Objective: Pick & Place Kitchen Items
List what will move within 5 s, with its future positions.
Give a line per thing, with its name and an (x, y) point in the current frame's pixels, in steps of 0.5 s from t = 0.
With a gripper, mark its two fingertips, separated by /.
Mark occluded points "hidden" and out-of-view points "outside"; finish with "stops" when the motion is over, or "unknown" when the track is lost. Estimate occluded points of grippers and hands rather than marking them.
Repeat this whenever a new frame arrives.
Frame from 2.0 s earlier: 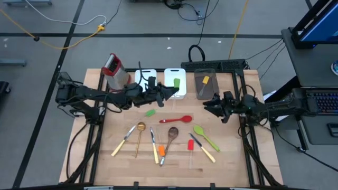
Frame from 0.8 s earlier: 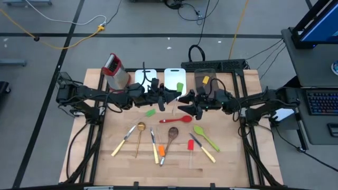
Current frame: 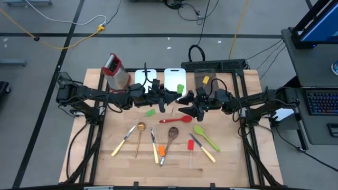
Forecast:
green spatula with clear handle: (177, 100) (177, 100) (177, 101) (177, 102) (176, 102) (176, 102) (176, 98) (185, 89) (198, 80) (206, 75) (205, 77)
robot's left gripper: (182, 94)/(182, 94) (182, 94)/(182, 94) (182, 94)/(182, 95) (182, 96)/(182, 96) (182, 97)/(182, 97) (182, 98)/(182, 100) (180, 97)/(181, 102) (169, 95)/(169, 102) stops
robot's right gripper: (179, 108)/(176, 101) (178, 107)/(176, 100) (173, 107)/(171, 102) (173, 107)/(172, 103) (173, 105)/(173, 105) (173, 105)/(173, 105) (173, 102)/(173, 102) (179, 93)/(179, 93) (201, 74)/(201, 74) (204, 79)/(204, 79) (204, 80)/(205, 80)

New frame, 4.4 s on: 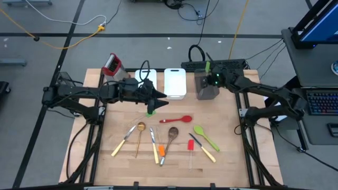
green spatula with clear handle: (206, 75) (206, 77) (205, 79) (205, 81) (204, 82) (200, 87) stops
robot's right gripper: (204, 78)/(205, 78) (204, 80)/(204, 80) (204, 81)/(204, 81) (204, 83)/(204, 83) (203, 84)/(204, 84) (202, 83)/(204, 83) (203, 79)/(203, 79) (204, 77)/(204, 77) (206, 79)/(206, 79) (212, 86)/(212, 86) (215, 93)/(215, 93)

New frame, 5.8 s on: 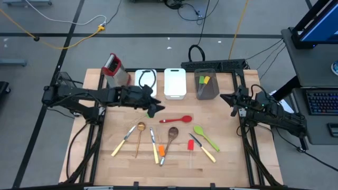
robot's left gripper: (161, 103)/(165, 108) (145, 110)/(151, 115) (139, 111)/(149, 119) (140, 112)/(148, 120) (140, 115)/(147, 122) (140, 112)/(146, 119) (139, 116)/(144, 122) (143, 116)/(144, 117) (143, 115)/(143, 115) stops

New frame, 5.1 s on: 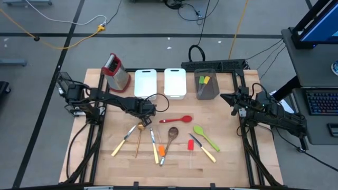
robot's left gripper: (142, 115)/(142, 115) (144, 114)/(144, 115) (143, 114)/(146, 118) (149, 109)/(152, 114) (149, 110)/(152, 114) (149, 113)/(151, 115) (150, 115)/(150, 115) (150, 115)/(150, 115) (150, 113)/(150, 113) (150, 108)/(150, 109) (160, 97)/(160, 97)

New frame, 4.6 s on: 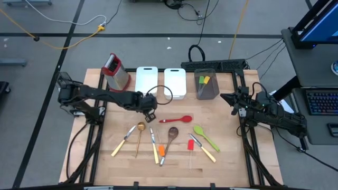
green basting brush with clear handle: hidden (156, 102) (184, 91) (200, 90) (201, 91) (201, 92) (201, 93) (202, 92) (203, 91) (203, 90) (205, 83)
robot's left gripper: (150, 107)/(150, 107) (164, 95)/(164, 95) (188, 86)/(188, 86) (201, 85)/(201, 85) (201, 83)/(201, 83) (202, 87)/(202, 87) (202, 87)/(202, 87) (202, 86)/(202, 86) (201, 85)/(202, 86) (201, 87)/(203, 90) (200, 91)/(202, 95)
robot's right gripper: (221, 95)/(221, 95) (221, 95)/(221, 95) (217, 95)/(217, 94) (214, 99)/(213, 94) (205, 99)/(205, 93) (197, 99)/(198, 92) (196, 99)/(196, 94) (196, 97)/(196, 96) (196, 94)/(196, 94) (198, 89)/(198, 89) (202, 78)/(202, 78)

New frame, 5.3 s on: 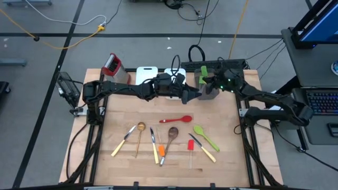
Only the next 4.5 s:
robot's left gripper: (199, 90)/(202, 95) (200, 91)/(202, 96) (200, 91)/(202, 96) (200, 91)/(202, 96) (200, 91)/(202, 96) (200, 91)/(202, 95) (200, 90)/(202, 93) (200, 90)/(202, 94) (201, 99)/(203, 105) (189, 131)/(192, 137)
robot's right gripper: (203, 78)/(203, 78) (205, 80)/(205, 80) (204, 82)/(205, 81) (203, 79)/(206, 77) (209, 68)/(211, 67) (215, 75)/(217, 74) (222, 82)/(223, 80) (222, 88)/(223, 86) (222, 92)/(223, 90) (221, 95)/(221, 93)

